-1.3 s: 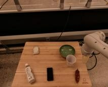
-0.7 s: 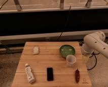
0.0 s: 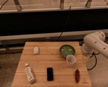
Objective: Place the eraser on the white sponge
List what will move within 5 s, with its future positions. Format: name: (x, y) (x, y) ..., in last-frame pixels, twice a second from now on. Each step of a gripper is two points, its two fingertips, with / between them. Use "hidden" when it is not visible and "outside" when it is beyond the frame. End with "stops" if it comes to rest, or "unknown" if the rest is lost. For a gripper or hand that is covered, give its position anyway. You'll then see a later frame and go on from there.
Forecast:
robot's right gripper: (84, 63)/(80, 50) (83, 63)/(79, 51) (78, 64)/(73, 52) (73, 66)/(67, 54) (69, 67)/(62, 56) (68, 69)/(59, 59) (67, 70)/(57, 61) (66, 72)/(56, 64) (64, 74)/(53, 67) (62, 76)/(51, 70) (60, 76)/(49, 71)

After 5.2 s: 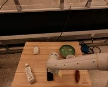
black eraser: (50, 74) (50, 74) (50, 74) (50, 74) (51, 75) (51, 73) (51, 70) (51, 66) (51, 63) (50, 61) (49, 60)
robot's right gripper: (60, 76)/(48, 72) (59, 77)/(47, 72) (58, 77)/(46, 73) (57, 77)/(46, 73) (54, 76)/(48, 74) (51, 73)/(50, 72) (51, 69)/(50, 69) (51, 66)/(50, 65) (51, 62)/(51, 62) (51, 61)/(50, 61) (50, 60)/(49, 59)

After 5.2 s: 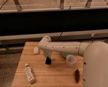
black eraser: (49, 59) (47, 57) (45, 54) (44, 52) (42, 51) (40, 50) (39, 49) (37, 49) (37, 48) (37, 48) (37, 47)
robot's right gripper: (49, 59)/(48, 59) (48, 57)/(47, 57) (46, 54)/(45, 54) (43, 52)/(43, 52) (42, 51)/(41, 51) (40, 50)/(40, 50) (39, 50)/(39, 50) (38, 49)/(37, 49) (38, 49)/(37, 49) (38, 48)/(38, 48) (38, 48)/(36, 48)

